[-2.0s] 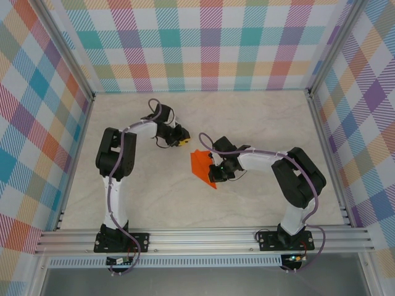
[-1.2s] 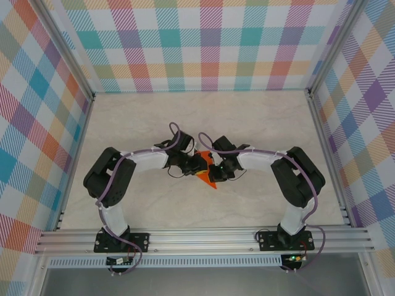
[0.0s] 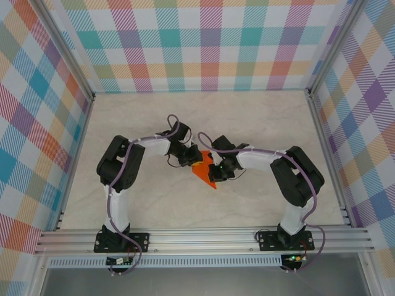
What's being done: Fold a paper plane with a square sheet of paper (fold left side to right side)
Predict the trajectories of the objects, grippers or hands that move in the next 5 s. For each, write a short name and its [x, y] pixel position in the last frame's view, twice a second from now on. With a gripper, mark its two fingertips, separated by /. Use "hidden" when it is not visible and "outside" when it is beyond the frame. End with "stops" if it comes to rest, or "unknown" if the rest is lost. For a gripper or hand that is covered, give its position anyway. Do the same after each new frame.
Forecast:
robot's left gripper: [201, 162]/[202, 162] [190, 148]/[192, 147] [204, 157]/[205, 157] [206, 166]/[207, 165] stops
robot's right gripper: [212, 182]/[212, 182] [212, 182]/[212, 182] [212, 182]/[212, 182] [212, 182]/[212, 182] [212, 182]/[212, 182] [210, 187]/[210, 187] [211, 187]/[211, 187] [211, 188]/[211, 188] [214, 191]/[214, 191] [218, 190]/[219, 190] [213, 183]/[213, 183]

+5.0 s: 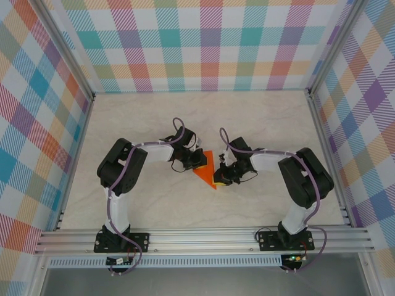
orange folded paper: [204, 166] [203, 165] [203, 165] [203, 165] [204, 158] [202, 124] [202, 111] [204, 112] [205, 113] [210, 130] [215, 151]
robot's left gripper: [205, 165]/[206, 165] [205, 165]/[208, 163] [196, 151]/[205, 147] [198, 163]/[203, 160] [206, 156]/[207, 156] [206, 123]/[206, 123] [199, 90]/[199, 90] [202, 92]/[202, 91] [199, 98]/[205, 96] [150, 116]/[166, 114] [118, 128]/[137, 124]
robot's right gripper: [213, 183]/[213, 183] [218, 189]/[219, 189] [227, 172]/[235, 173] [232, 169]/[241, 170] [234, 169]/[246, 169] [235, 149]/[244, 155] [221, 127]/[223, 130] [211, 122]/[210, 123] [212, 128]/[212, 128] [217, 141]/[219, 141] [228, 163]/[230, 161]

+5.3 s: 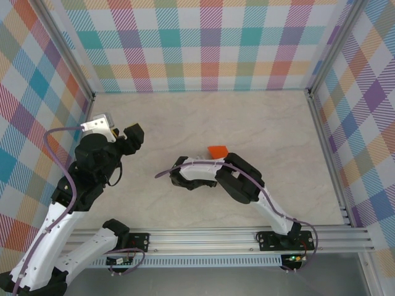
robot's left gripper: [118, 129]/[137, 125] [122, 130]/[141, 125] [147, 137]/[164, 131] [193, 154]/[204, 149] [212, 157]/[218, 154] [213, 158]/[213, 158] [211, 160]/[211, 160] [213, 156]/[213, 156] [212, 159]/[213, 158] [195, 151]/[206, 151] [213, 180]/[225, 189]
robot's right gripper: [225, 169]/[225, 167] [216, 182]/[222, 170] [209, 169]/[229, 156] [234, 159]/[250, 164] [233, 159]/[246, 165] [229, 157]/[239, 162] [224, 153]/[231, 158] [222, 155]/[227, 159] [224, 159]/[225, 160] [226, 162]/[226, 162] [225, 163]/[226, 163]

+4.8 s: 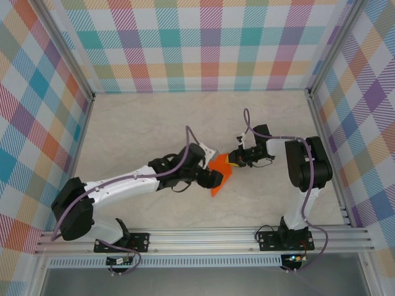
robot's left gripper: [208, 170]/[220, 177] [218, 178]/[229, 187] [215, 182]/[222, 189] [214, 184]/[219, 189] [216, 185]/[224, 195] [218, 181]/[226, 190] [217, 184]/[222, 190] [215, 186]/[218, 190] [214, 188]/[217, 192] [216, 183]/[225, 193] [214, 188]/[222, 196]

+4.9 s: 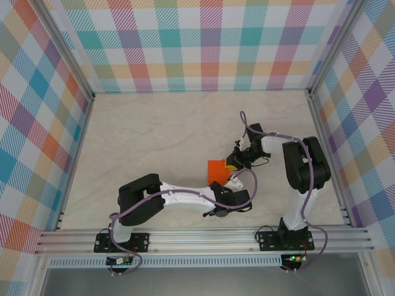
orange folded paper: [218, 176] [218, 176] [218, 176] [218, 176] [216, 175] [212, 173] [210, 171] [206, 170] [203, 169] stops
robot's left gripper: [215, 187]/[223, 195] [213, 189]/[219, 194] [213, 188]/[216, 192] [213, 189]/[215, 190] [213, 190]/[214, 191] [209, 187]/[211, 188] [209, 186]/[210, 187] [207, 185]/[208, 185] stops
robot's right gripper: [225, 167]/[225, 167] [225, 167]/[225, 168] [225, 168]/[225, 169] [225, 168]/[226, 168] [226, 160]/[233, 165] [235, 163]/[243, 169] [226, 170]/[230, 174] [221, 171]/[225, 174] [215, 171]/[219, 174] [210, 171]/[213, 174] [208, 170]/[211, 172]

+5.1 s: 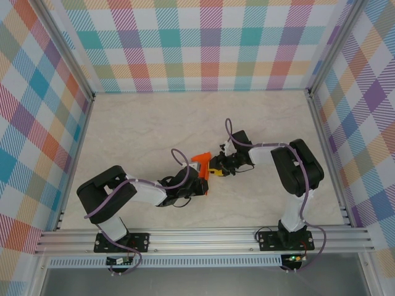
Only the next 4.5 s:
robot's left gripper: [206, 184]/[206, 184] [206, 184]/[207, 184] [202, 184]/[208, 183] [188, 170]/[195, 167] [195, 169]/[200, 166] [199, 169]/[203, 166] [201, 167]/[202, 167] [197, 167]/[197, 167] stops

